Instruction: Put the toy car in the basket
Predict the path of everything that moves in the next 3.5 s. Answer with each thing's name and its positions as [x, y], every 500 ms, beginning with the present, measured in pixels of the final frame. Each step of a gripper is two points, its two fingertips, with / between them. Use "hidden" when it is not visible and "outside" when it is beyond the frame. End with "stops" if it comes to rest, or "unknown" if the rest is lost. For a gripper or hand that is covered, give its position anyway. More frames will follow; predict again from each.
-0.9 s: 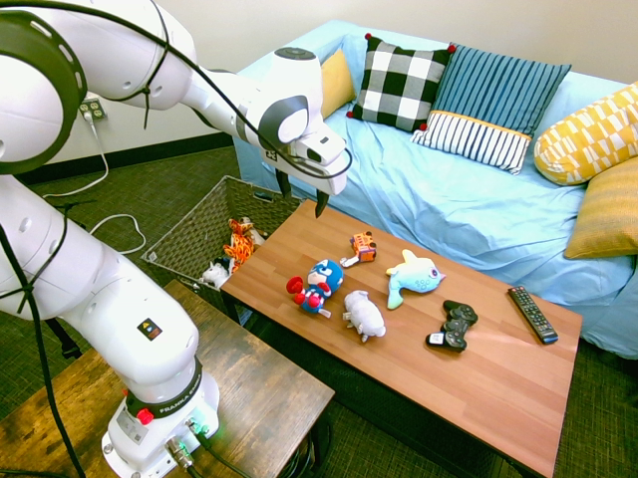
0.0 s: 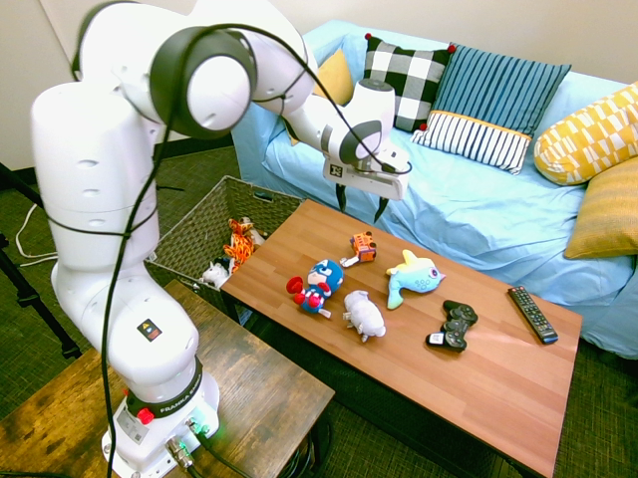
orange toy car: [362, 248] [362, 248] [362, 248] [362, 248] [321, 234] [277, 219] [239, 210] [238, 243]
gripper: [373, 218]/[344, 209] [380, 237]/[353, 233] [379, 241]/[352, 238] [377, 244]/[354, 241] [376, 242]/[360, 239] [338, 200]/[322, 199] [238, 195]/[223, 197] [240, 193]/[225, 196]

